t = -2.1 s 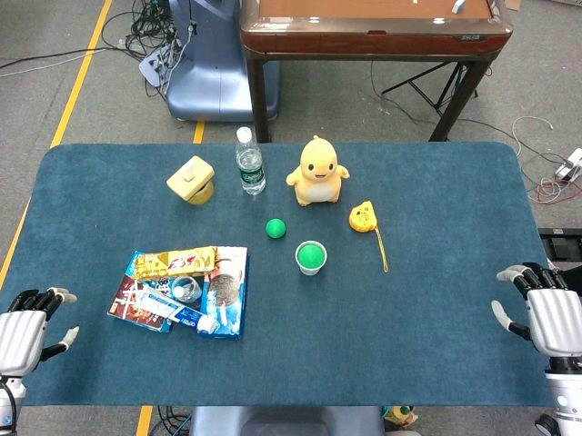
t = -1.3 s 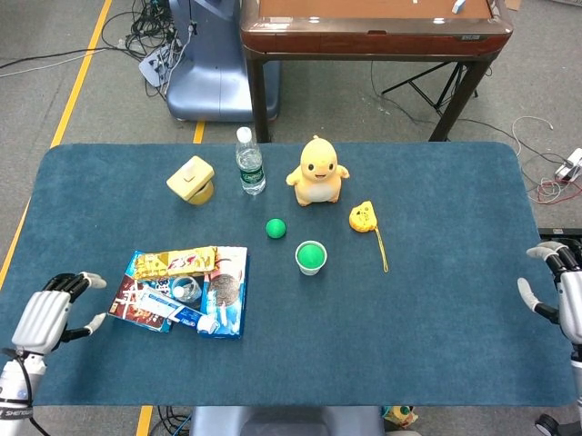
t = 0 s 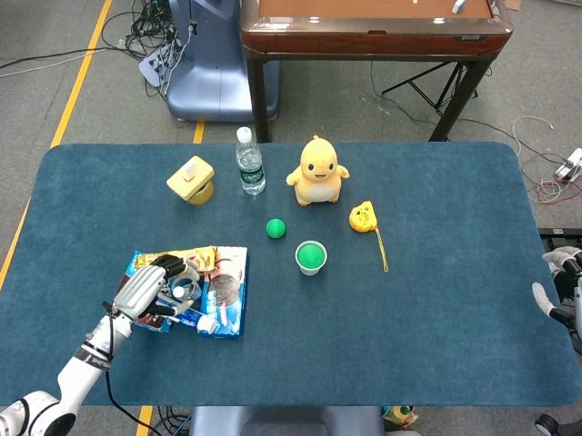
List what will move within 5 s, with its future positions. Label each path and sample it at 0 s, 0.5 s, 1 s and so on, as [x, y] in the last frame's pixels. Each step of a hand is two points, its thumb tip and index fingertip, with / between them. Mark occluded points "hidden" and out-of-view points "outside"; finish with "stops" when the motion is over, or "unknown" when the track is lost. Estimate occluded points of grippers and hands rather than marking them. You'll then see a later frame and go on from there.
clear test tube with white cap: [185, 291] [185, 291] [187, 290] [186, 286] [174, 274] [161, 264] [160, 265] [162, 264] [158, 258] [148, 248] [138, 245]
left robot hand: [191, 302]/[197, 277] [186, 301]/[191, 283] [187, 298]/[189, 282] [186, 294]/[186, 276] [175, 281]/[174, 263] [160, 269]/[160, 254] [160, 269]/[160, 255] [162, 269]/[162, 254] [157, 263]/[157, 249] [148, 253]/[147, 240] [140, 250]/[137, 237]
right robot hand: [535, 284]/[544, 257] [536, 285]/[544, 258] [536, 286]/[545, 260] [538, 286]/[546, 261] [538, 286]/[546, 262] [538, 288]/[546, 264] [540, 290]/[549, 266] stops

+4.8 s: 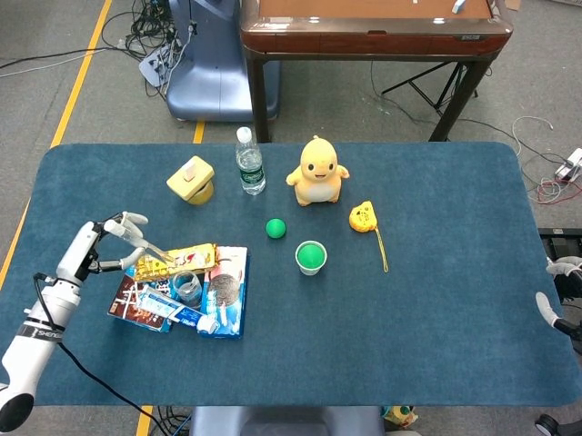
clear test tube with white cap: [140, 243] [136, 247] [120, 237] [116, 235] [120, 235] [118, 237] [119, 236] [122, 241] [123, 236] [140, 247] [152, 259]
left robot hand: [143, 249]/[141, 236] [136, 251]/[133, 237] [124, 242]/[119, 229] [119, 238]/[114, 228] [122, 238]/[118, 228] [122, 241]/[118, 230] [123, 240]/[118, 229] [126, 246]/[122, 234] [125, 239]/[123, 228] [141, 251]/[140, 239] [152, 262]/[151, 249]

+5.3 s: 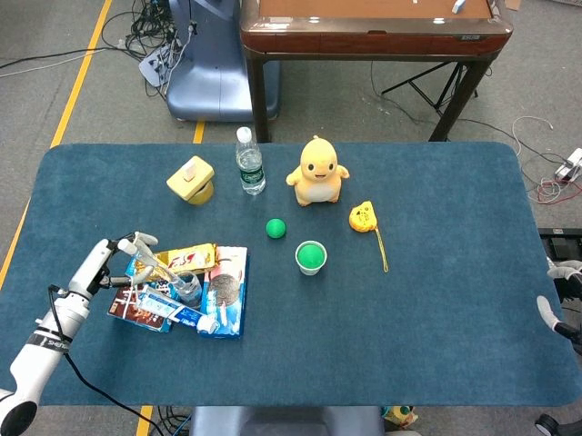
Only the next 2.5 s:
clear test tube with white cap: [152, 263] [160, 276] [166, 280] [169, 283] stops
left robot hand: [151, 267]/[150, 254] [158, 281]/[156, 266] [165, 286]/[164, 270] [168, 290]/[171, 260] [135, 285]/[135, 246] [98, 293]/[95, 254]
right robot hand: [539, 297]/[548, 272] [537, 297]/[546, 272] [536, 297]/[545, 272] [537, 297]/[546, 272] [535, 294]/[543, 270] [519, 301]/[526, 277]

